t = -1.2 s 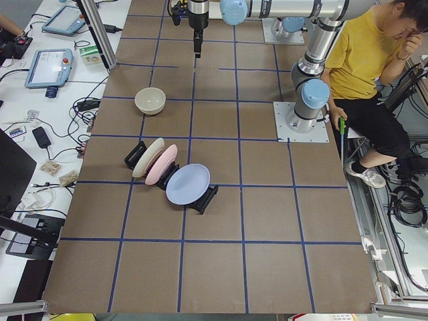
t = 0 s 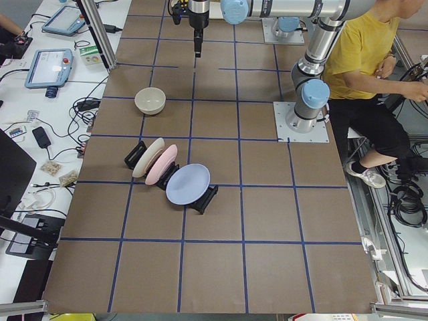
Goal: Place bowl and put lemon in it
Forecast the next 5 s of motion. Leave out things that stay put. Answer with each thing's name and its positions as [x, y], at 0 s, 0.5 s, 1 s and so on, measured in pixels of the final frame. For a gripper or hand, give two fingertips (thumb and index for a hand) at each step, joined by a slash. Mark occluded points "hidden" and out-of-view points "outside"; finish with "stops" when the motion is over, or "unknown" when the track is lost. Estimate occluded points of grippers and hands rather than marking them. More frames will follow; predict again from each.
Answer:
cream bowl: [150, 101] [150, 101] [150, 101] [150, 101] [150, 101] [150, 101] [150, 101] [150, 99] [159, 69] [170, 61] [180, 62]
left gripper: [198, 57]/[198, 52] [187, 63]/[186, 59] [177, 70]/[174, 65] [164, 82]/[161, 77] [146, 110]/[142, 106] [146, 115]/[143, 112] [148, 118]/[146, 116] [148, 117]/[145, 115] [160, 83]/[158, 81] [171, 73]/[170, 71] [181, 73]/[180, 70]
hand on the left: [427, 88]/[427, 98] outside outside outside [427, 101]/[424, 110] [425, 102]/[422, 110] [423, 102]/[419, 110] [422, 102]/[418, 110] [420, 102]/[417, 109] outside outside

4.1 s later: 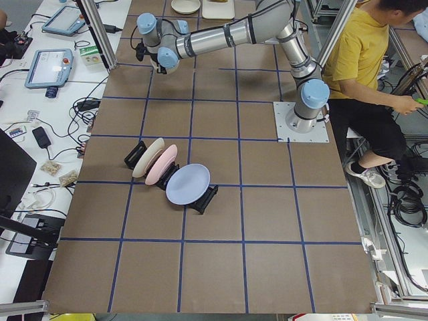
cream bowl: [162, 61] [172, 62] [183, 62] [191, 63] stops
yellow lemon: hidden hidden hidden [186, 6] hidden [182, 23] [184, 39] [186, 53] [189, 58] [191, 63] [191, 64]
green-handled metal rod: [423, 102] hidden hidden hidden hidden hidden hidden [420, 90] [418, 87] [416, 84] [415, 85]
left gripper: [164, 74]/[162, 72] [174, 73]/[172, 71] [183, 73]/[182, 70] [190, 71]/[190, 68] [189, 68]/[188, 63] [191, 59]/[190, 54] [191, 56]/[191, 51] stops
right gripper: outside outside outside [188, 9]/[187, 3] outside [185, 25]/[183, 19] [187, 41]/[185, 35] [189, 56]/[187, 49] [190, 61]/[189, 54] [191, 66]/[190, 58] outside
hand on the left: [420, 102]/[417, 109] outside outside outside outside [427, 90]/[426, 100] [419, 90]/[416, 98] [410, 88]/[407, 96] [406, 85]/[403, 92] [401, 81]/[398, 89] [399, 82]/[396, 89]

